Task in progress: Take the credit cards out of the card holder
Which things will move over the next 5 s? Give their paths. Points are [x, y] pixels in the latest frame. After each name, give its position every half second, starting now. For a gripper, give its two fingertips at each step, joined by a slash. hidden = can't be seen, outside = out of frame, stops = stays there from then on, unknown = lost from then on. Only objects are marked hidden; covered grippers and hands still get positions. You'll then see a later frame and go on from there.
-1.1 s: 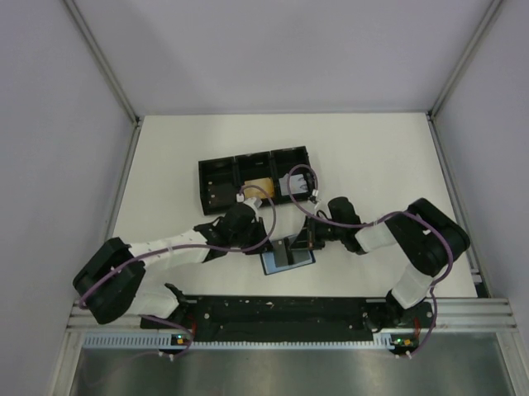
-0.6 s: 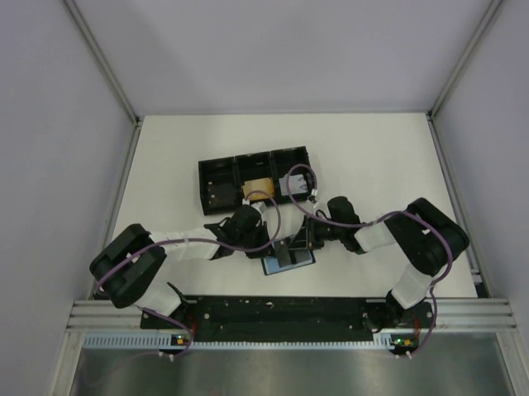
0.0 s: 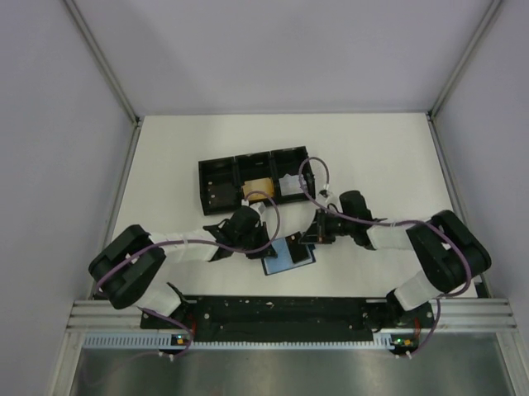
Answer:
black credit card: [297, 247] [303, 241] [297, 245] [292, 247] [269, 229] [245, 212] [222, 194] stops
robot's left gripper: [276, 255]/[276, 255] [264, 235]/[280, 241] [284, 224]/[291, 247] [291, 250]/[291, 250] [268, 218]/[268, 218] [215, 188]/[215, 188] [223, 177]/[223, 177] [210, 182]/[224, 177] [209, 188]/[224, 184] [259, 237]/[270, 236] [265, 249]/[274, 249]
robot's right gripper: [299, 240]/[299, 240] [307, 232]/[307, 232] [297, 243]/[297, 243] [296, 248]/[296, 248] [294, 247]/[303, 226] [295, 237]/[313, 222] [296, 235]/[313, 220] [296, 235]/[314, 220] [297, 235]/[315, 222] [290, 238]/[308, 231] [289, 240]/[305, 236]

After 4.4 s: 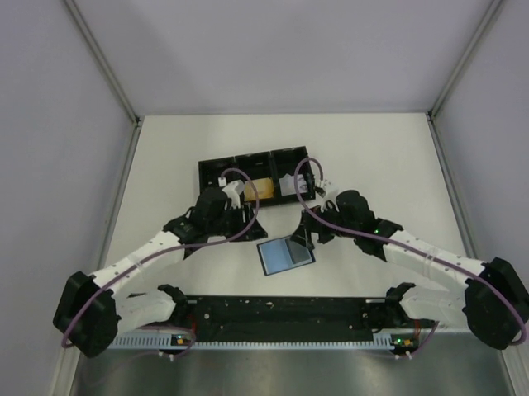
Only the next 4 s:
robot's left gripper: [255, 234]/[266, 233] [265, 249]/[274, 248] [264, 250]/[271, 250] [264, 250]/[271, 250] [264, 250]/[271, 250] [257, 247]/[264, 247] [262, 252]/[268, 252] [283, 243]/[290, 243] [237, 242]/[255, 240]
robot's right gripper: [291, 238]/[309, 230] [289, 240]/[305, 235] [292, 240]/[304, 236] [295, 243]/[301, 242] [289, 245]/[293, 244] [274, 248]/[277, 247] [296, 239]/[300, 238] [302, 228]/[311, 224] [286, 253]/[302, 241]

